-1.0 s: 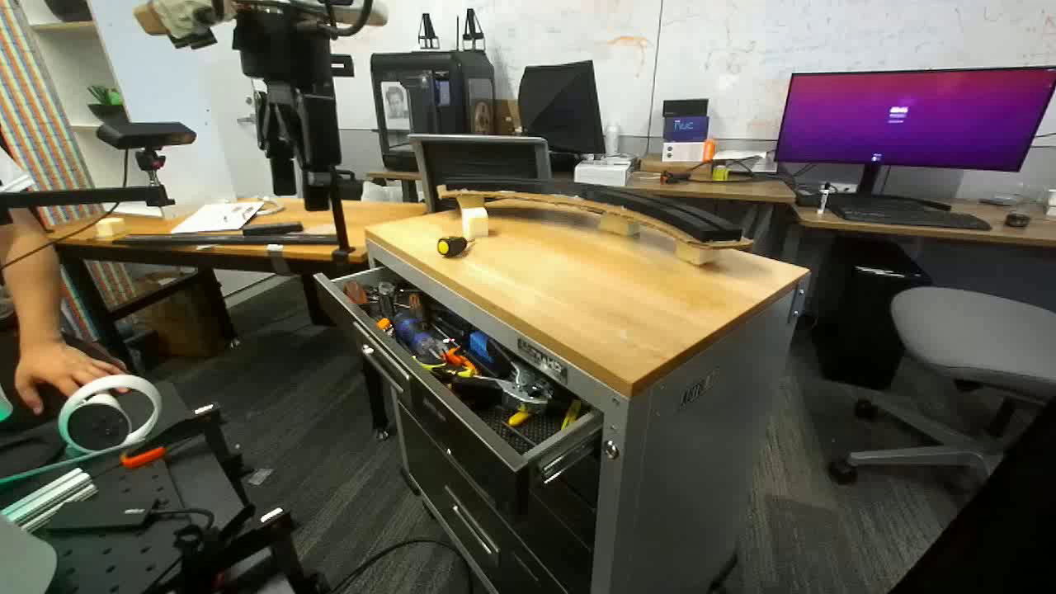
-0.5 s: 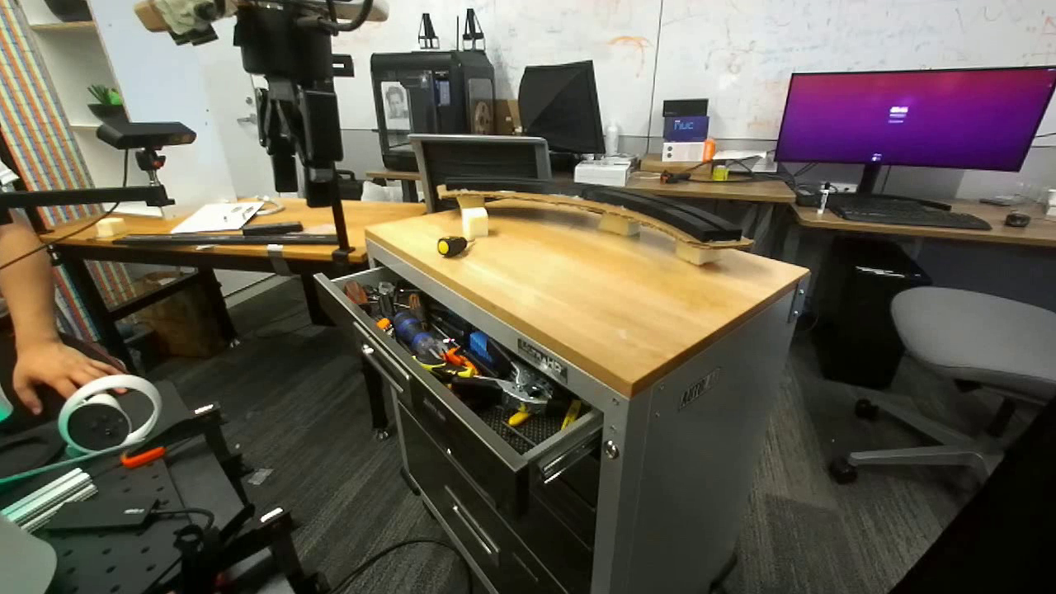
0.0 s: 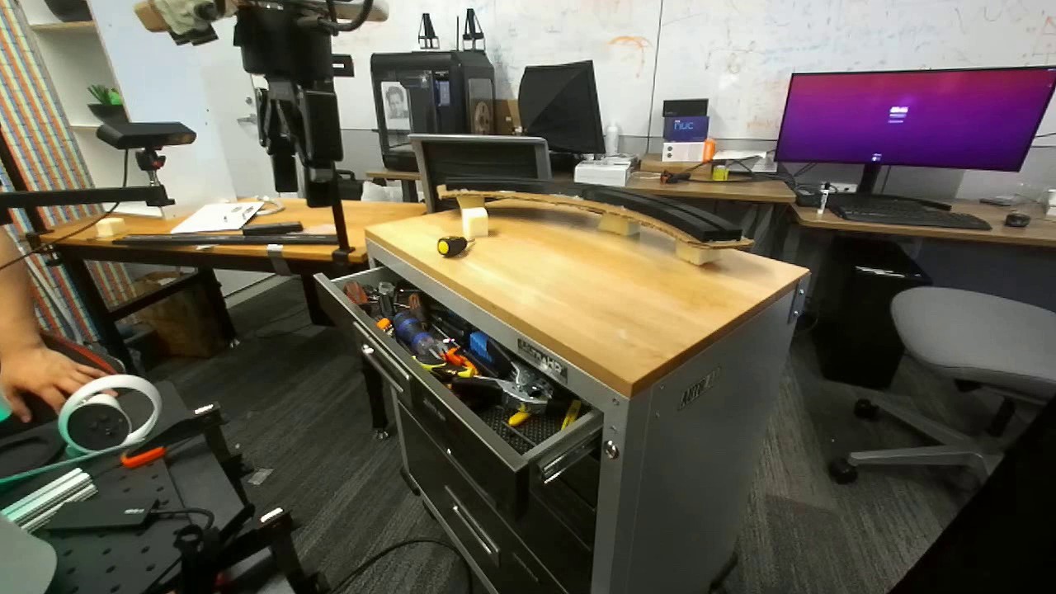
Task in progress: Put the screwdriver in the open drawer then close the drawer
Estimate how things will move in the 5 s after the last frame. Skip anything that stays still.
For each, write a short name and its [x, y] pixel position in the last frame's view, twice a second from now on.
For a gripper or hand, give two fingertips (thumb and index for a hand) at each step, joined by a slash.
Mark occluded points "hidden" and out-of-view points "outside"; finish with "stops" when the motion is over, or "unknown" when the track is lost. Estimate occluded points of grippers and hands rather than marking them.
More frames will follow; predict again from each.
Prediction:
black and yellow stubby screwdriver: [454, 246] [454, 246] [454, 246] [454, 246] [454, 246] [454, 246] [454, 246] [454, 246] [428, 250] [387, 258] [369, 283]
human hand: [26, 419]/[64, 411] [27, 419]/[65, 411] [28, 419]/[66, 411] [27, 413]/[61, 408] [26, 407]/[55, 405] [25, 402]/[51, 402] stops
gripper: [321, 207]/[290, 195] [321, 207]/[290, 195] [321, 207]/[290, 195] [321, 207]/[290, 195] [327, 208]/[298, 195] [398, 212]/[375, 195] [440, 243]/[417, 227] [476, 256]/[455, 247] [455, 256]/[446, 252] [406, 266]/[396, 262] [370, 275]/[357, 271]

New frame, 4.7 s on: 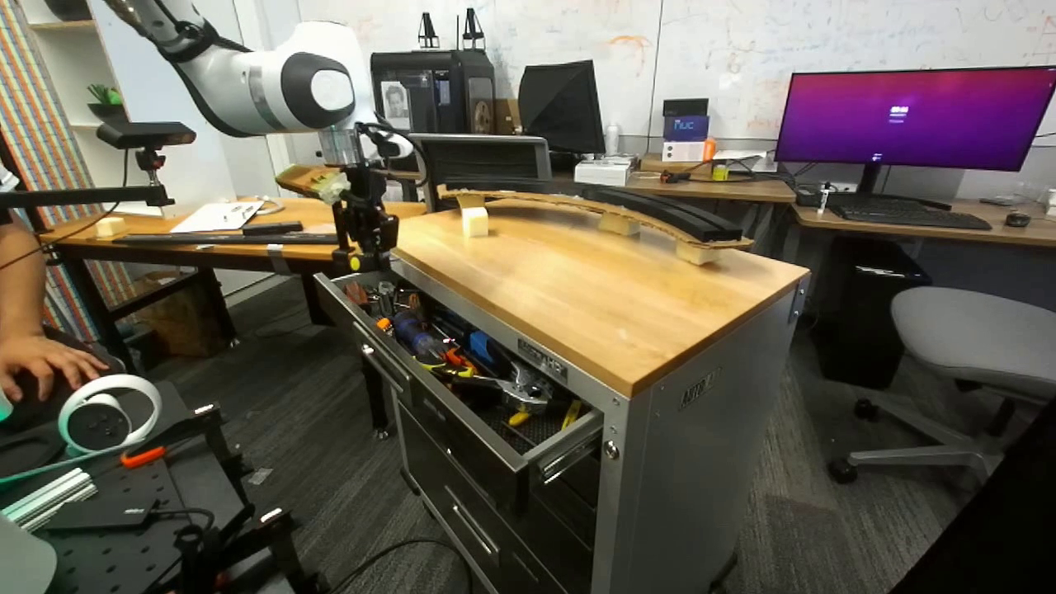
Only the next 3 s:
black and yellow stubby screwdriver: [365, 262] [373, 301] [376, 309] [378, 310] hidden hidden hidden
black metal tool drawer: [452, 370] [452, 370] [453, 370] [455, 369] [470, 363] [487, 358] [488, 358]
gripper: [386, 270]/[375, 267] [372, 271]/[354, 266] [382, 289]/[356, 281] [355, 352]/[345, 341] [393, 332]/[393, 330] [434, 310]/[434, 309] [419, 285]/[415, 275]

